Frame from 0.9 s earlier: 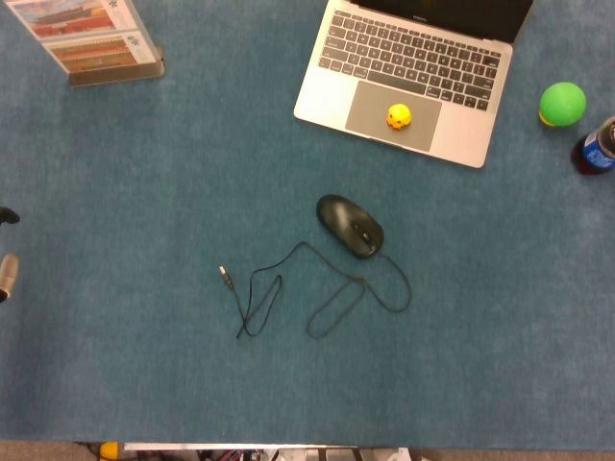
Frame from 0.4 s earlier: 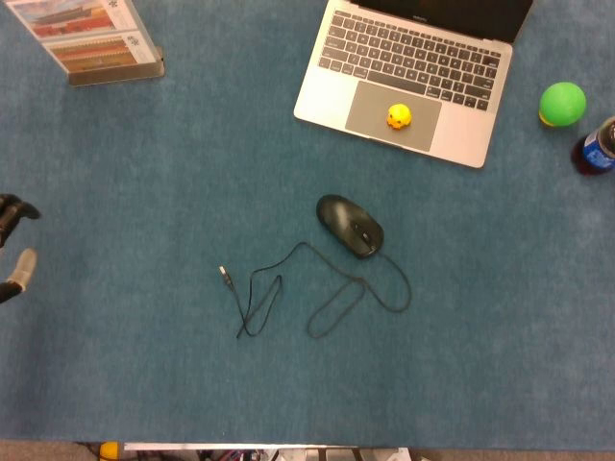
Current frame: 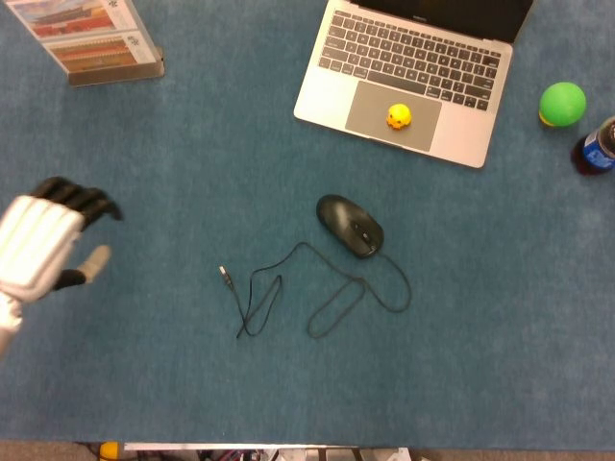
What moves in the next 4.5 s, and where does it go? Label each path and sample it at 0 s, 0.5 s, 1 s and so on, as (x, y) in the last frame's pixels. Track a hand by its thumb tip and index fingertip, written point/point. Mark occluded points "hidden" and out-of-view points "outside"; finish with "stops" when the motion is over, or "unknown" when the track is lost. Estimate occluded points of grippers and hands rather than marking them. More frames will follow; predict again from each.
white five-fingered robot hand: (106, 250)/(119, 216) (192, 272)/(210, 247) (227, 293)/(244, 276) (231, 285)/(245, 270) (230, 281)/(243, 269) (227, 285)/(239, 273) (227, 286)/(237, 275) (226, 284)/(231, 277) (227, 279)/(228, 273) (231, 257)/(233, 252)

